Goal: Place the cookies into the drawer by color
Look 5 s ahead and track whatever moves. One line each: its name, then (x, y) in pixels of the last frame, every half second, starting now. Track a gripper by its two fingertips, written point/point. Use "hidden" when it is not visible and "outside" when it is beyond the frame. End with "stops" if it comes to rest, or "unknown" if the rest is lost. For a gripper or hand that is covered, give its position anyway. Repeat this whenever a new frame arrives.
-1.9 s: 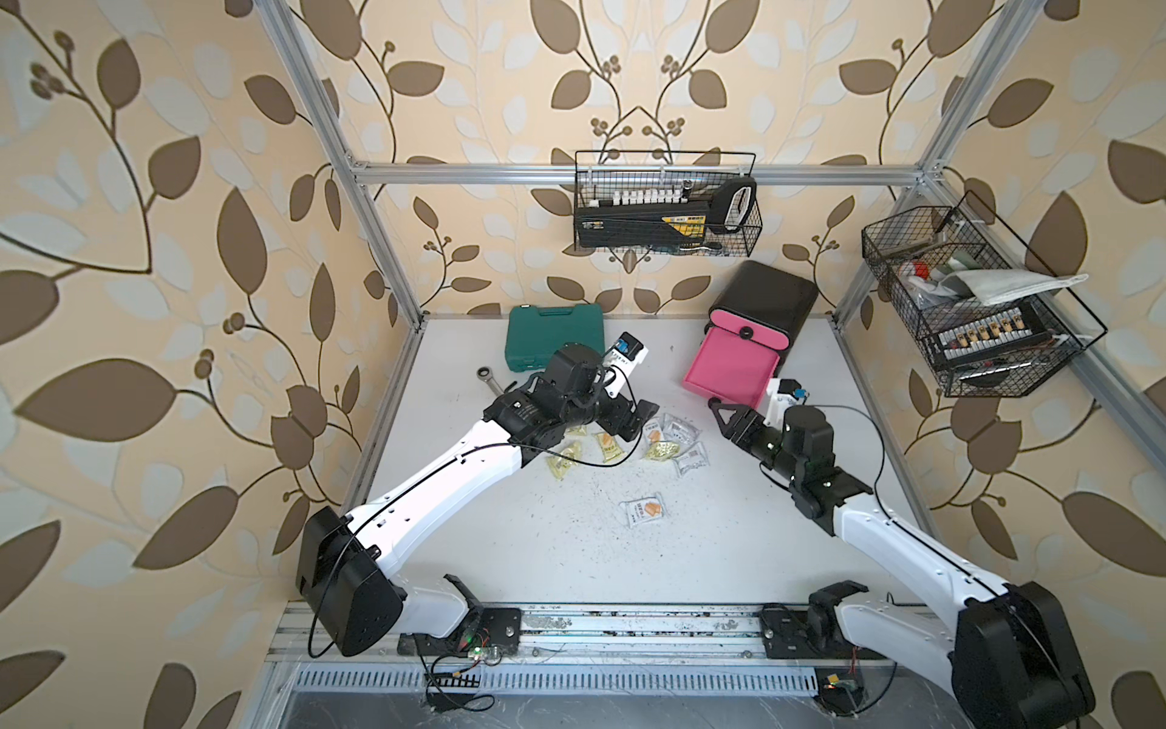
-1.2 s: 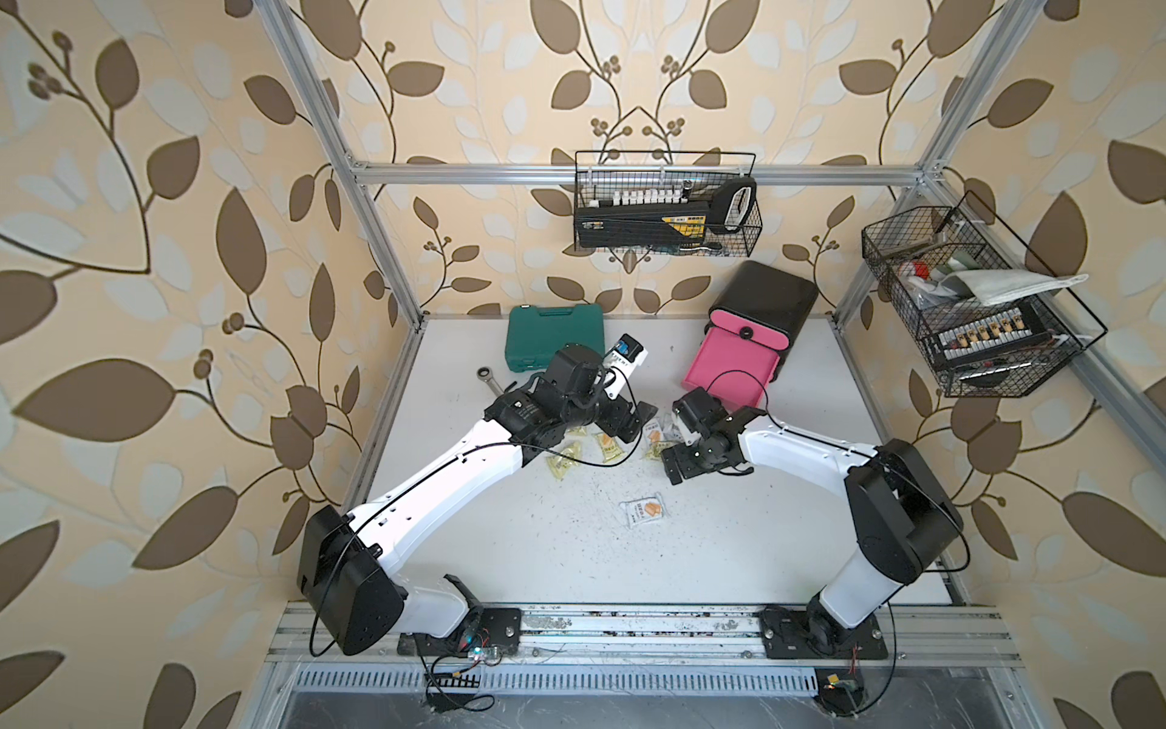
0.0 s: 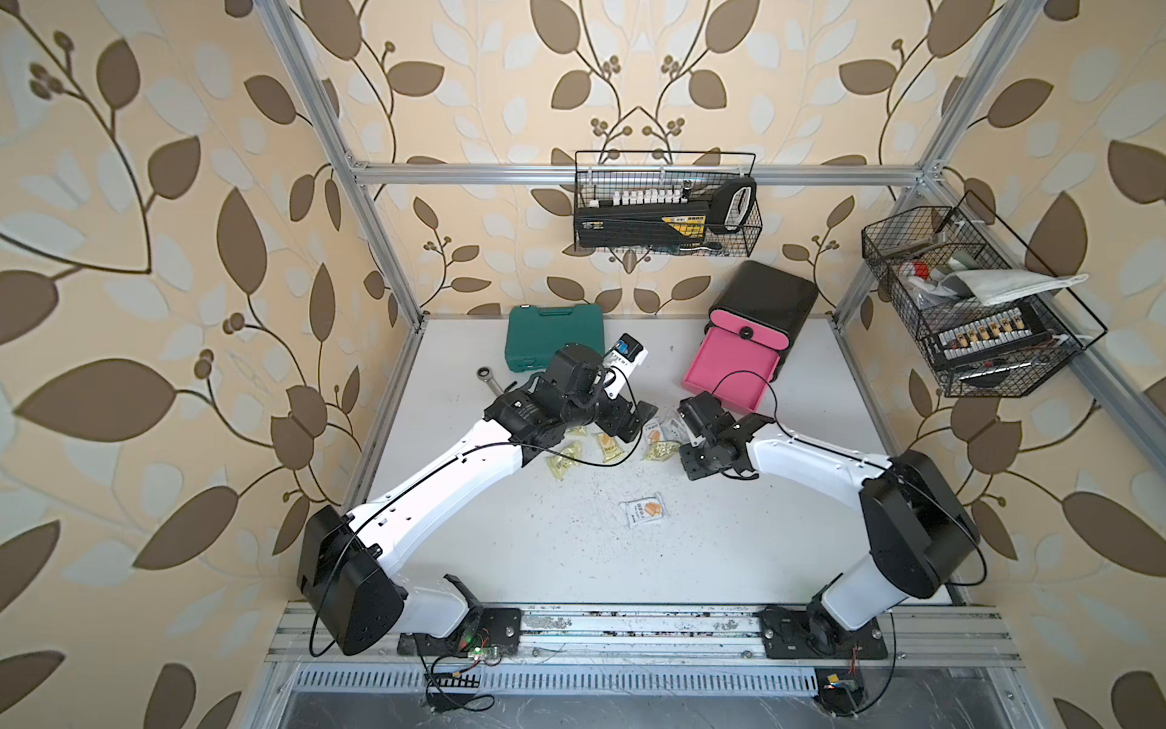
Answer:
white cookie packet: (680, 428) (680, 428) (680, 428) (680, 428) (680, 428) (680, 428) (681, 410) (693, 368) (725, 359) (723, 383) hidden
robot's right gripper: (686, 465)/(705, 459) (700, 375)/(720, 368) (697, 367)/(719, 357) (690, 374)/(720, 365) (672, 425)/(697, 420) (675, 434)/(696, 431) (677, 431)/(687, 429) (700, 369)/(711, 369) (728, 366)/(738, 367) (719, 372)/(741, 373) (658, 384)/(679, 381)

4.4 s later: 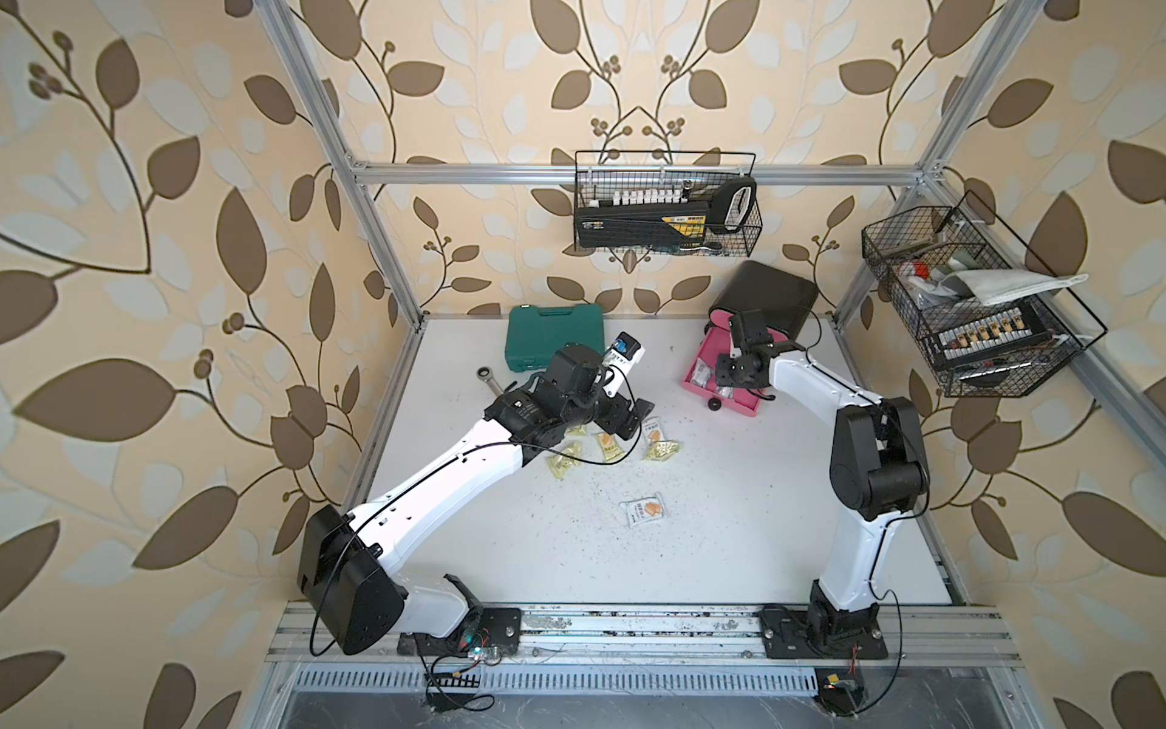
white cookie packet: (654, 432) (654, 432) hidden hidden hidden hidden hidden hidden (747, 390) stops
robot's left gripper: (612, 377)/(652, 408) (612, 377)/(652, 408) (612, 377)/(652, 408) (612, 377)/(652, 408) (612, 377)/(652, 408) (612, 377)/(652, 408) (612, 377)/(652, 408) (612, 378)/(652, 408) (619, 383)/(654, 418) (645, 460)/(665, 498) (635, 491)/(655, 526)
robot's right gripper: (720, 374)/(740, 375) (675, 371)/(696, 369) (637, 428)/(665, 420) (641, 437)/(661, 430) (646, 426)/(659, 422) (694, 360)/(708, 359) (742, 366)/(757, 368) (737, 370)/(763, 376) (737, 369)/(764, 374) (700, 460)/(724, 458) (706, 467)/(731, 464)

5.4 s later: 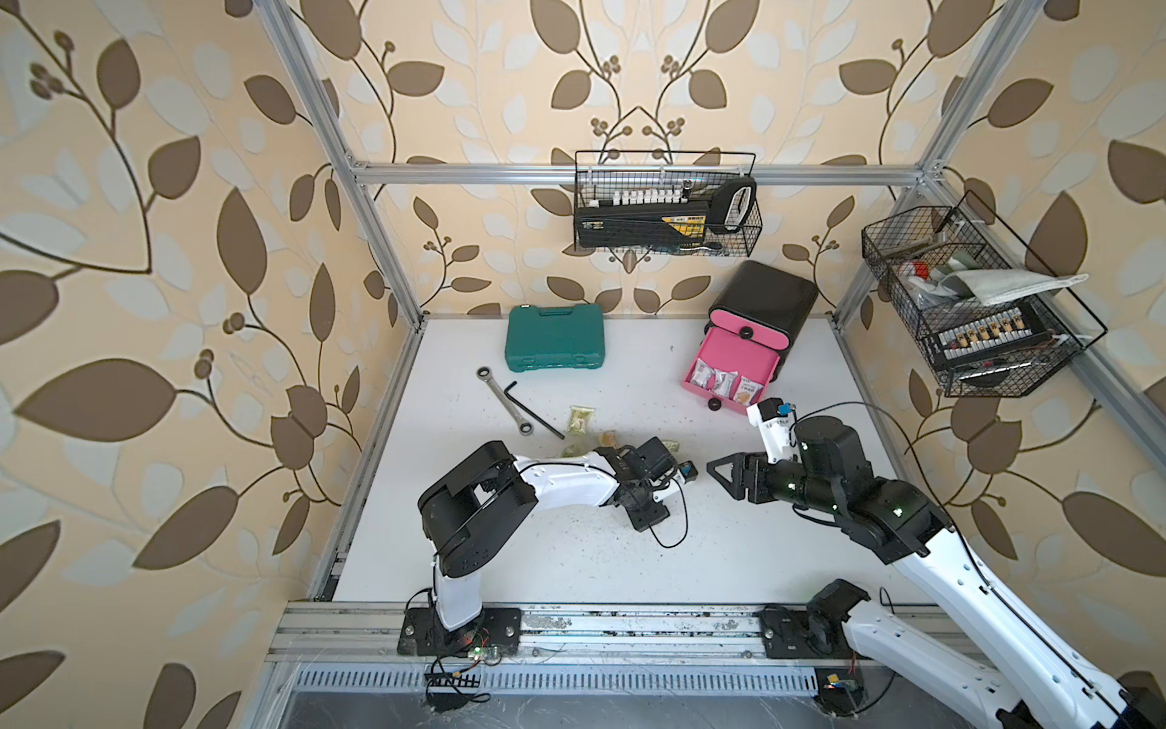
robot's left gripper: (648, 500)/(659, 522) (650, 495)/(662, 510) (686, 373)/(703, 382) (687, 344)/(702, 339) (717, 346)/(729, 337) (713, 354)/(740, 337) (676, 309)/(719, 311) (619, 389)/(659, 409) stops
robot's right gripper: (708, 467)/(733, 465) (732, 457)/(763, 461) (767, 453)/(802, 469) (785, 458)/(819, 480) (793, 462)/(830, 485) (790, 463)/(827, 484) (742, 427)/(770, 449) (718, 421)/(726, 443) (713, 403)/(718, 421) (713, 398)/(716, 415) (713, 399)/(715, 411)

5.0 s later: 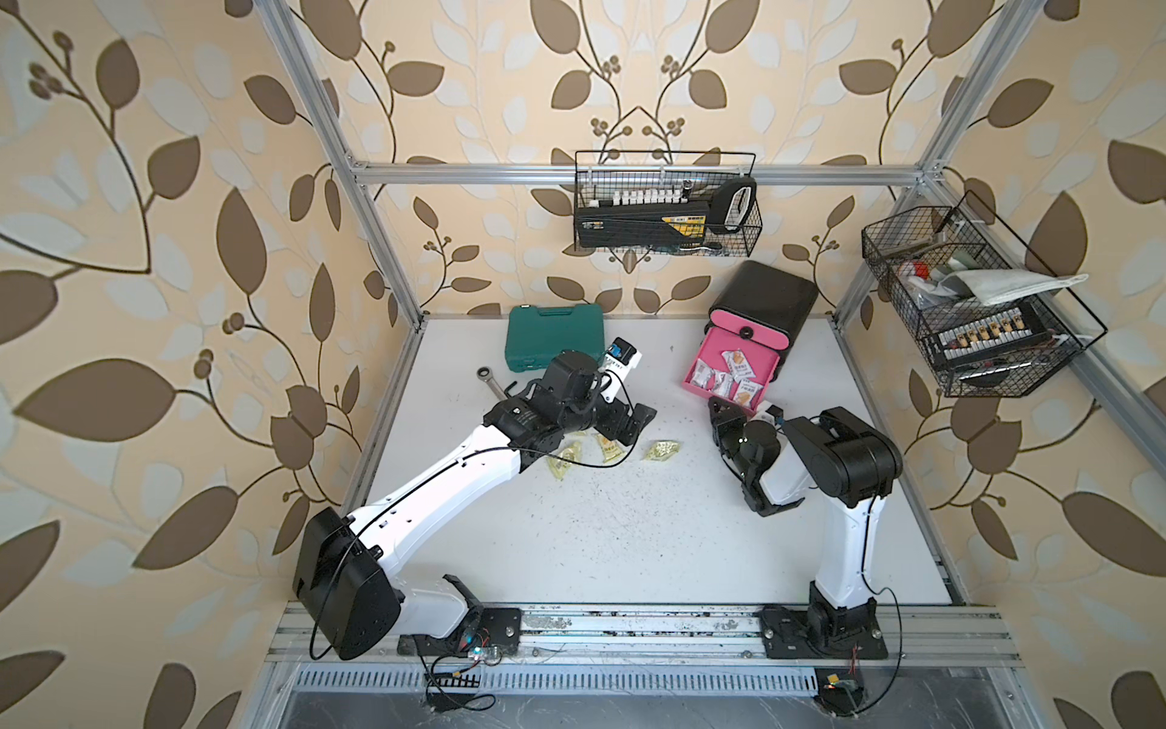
white cookie packet: (701, 374) (702, 371) (704, 365) (717, 347) hidden hidden hidden hidden hidden hidden hidden
white cookie packet: (720, 383) (722, 382) (724, 374) (735, 355) hidden hidden hidden hidden hidden hidden hidden
white cookie packet: (747, 390) (747, 390) (748, 383) (759, 364) hidden hidden hidden hidden hidden hidden hidden
white cookie packet: (738, 364) (738, 364) (740, 358) (752, 344) hidden hidden hidden hidden hidden hidden hidden
pink drawer with black knob: (731, 372) (731, 371) (733, 365) (744, 342) (751, 328) stops
robot's right gripper: (713, 399)/(715, 411) (713, 399)/(715, 407) (715, 390)/(716, 399) (729, 370)/(729, 378) (736, 348)/(737, 356) (739, 340)/(740, 354) (744, 339)/(745, 354) (746, 353)/(746, 355) (752, 348)/(752, 349) (750, 351)/(751, 352) (751, 364)/(752, 367)

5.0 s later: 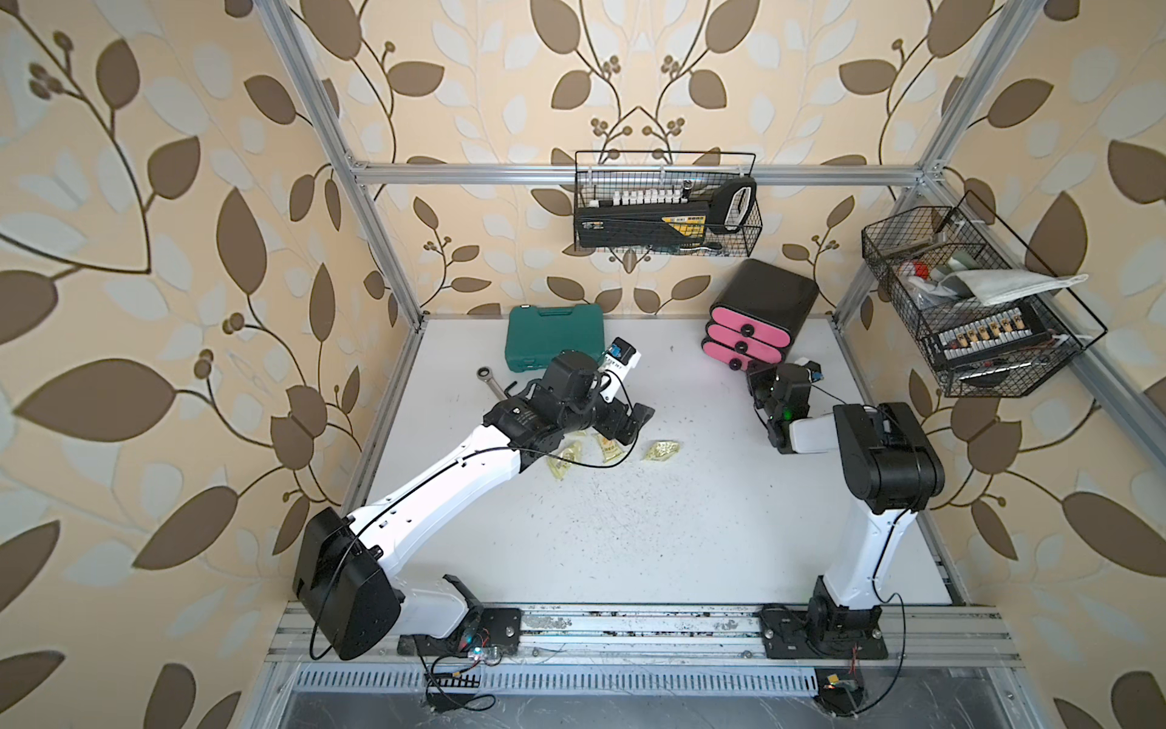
yellow cookie packet: (661, 450) (661, 450) (661, 450) (661, 450) (661, 450) (661, 450) (661, 450) (661, 450) (661, 449) (668, 440) (710, 410)
pink drawer with black knob: (747, 337) (747, 337) (747, 337) (746, 339) (741, 349) (733, 363) (727, 374) stops
robot's right gripper: (751, 361)/(752, 365) (740, 368)/(741, 382) (738, 359)/(738, 375) (737, 358)/(737, 366) (728, 377)/(728, 385) (714, 397)/(715, 408) (719, 392)/(724, 408) (687, 411)/(703, 418) (667, 449)/(680, 454) (670, 442)/(671, 443) (733, 393)/(734, 394)

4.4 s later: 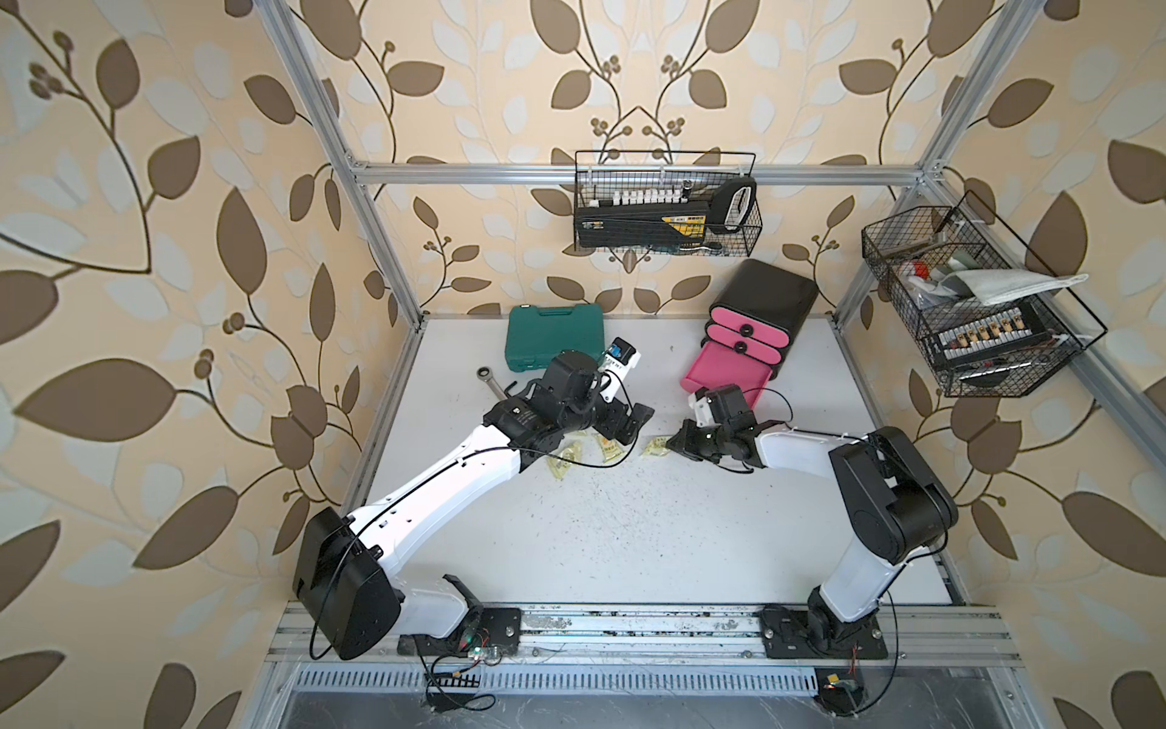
yellow cookie packet: (659, 447) (701, 416) (743, 386) hidden (738, 385) (738, 385) (738, 385) (738, 385) (738, 385) (738, 385) hidden
yellow cookie packet: (609, 445) (609, 445) (609, 445) (609, 445) (609, 445) (609, 445) (609, 447) hidden hidden (718, 379) hidden
robot's left gripper: (612, 385)/(652, 413) (612, 385)/(652, 413) (612, 384)/(651, 413) (610, 383)/(650, 411) (601, 379)/(643, 406) (571, 384)/(616, 408) (551, 378)/(598, 399) (554, 367)/(603, 385) (564, 368)/(613, 388) stops
robot's right gripper: (668, 444)/(670, 445) (713, 402)/(715, 402) (753, 387)/(759, 391) (724, 372)/(739, 378) (616, 435)/(633, 434) (593, 439)/(617, 437) (603, 444)/(621, 439) (625, 448)/(638, 445) (702, 376)/(714, 378) (717, 373)/(727, 375) (716, 373)/(732, 378)

